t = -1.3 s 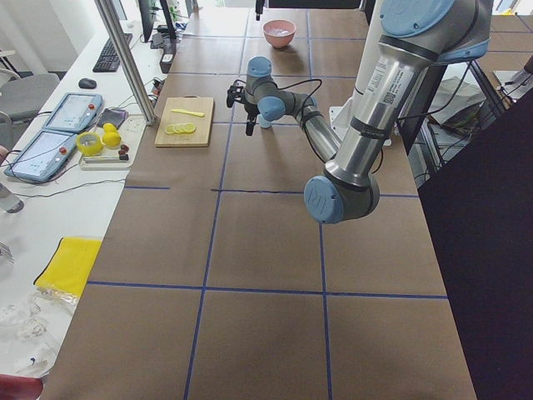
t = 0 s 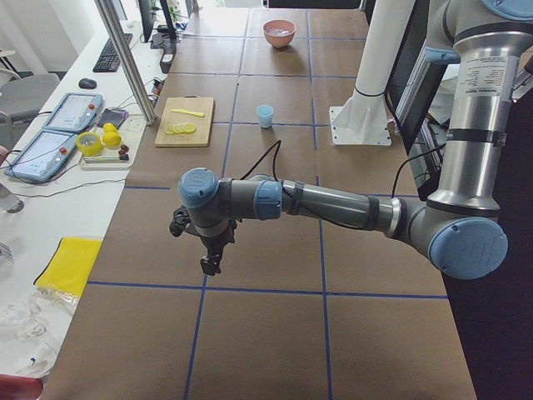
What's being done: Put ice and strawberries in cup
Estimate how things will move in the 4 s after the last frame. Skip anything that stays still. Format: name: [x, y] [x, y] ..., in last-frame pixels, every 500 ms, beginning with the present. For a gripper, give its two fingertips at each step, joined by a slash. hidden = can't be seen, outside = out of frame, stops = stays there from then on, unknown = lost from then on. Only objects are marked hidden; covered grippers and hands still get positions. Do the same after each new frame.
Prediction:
left gripper: [209, 275]/[216, 272] [218, 276]/[225, 273] [225, 278]/[231, 275] stops

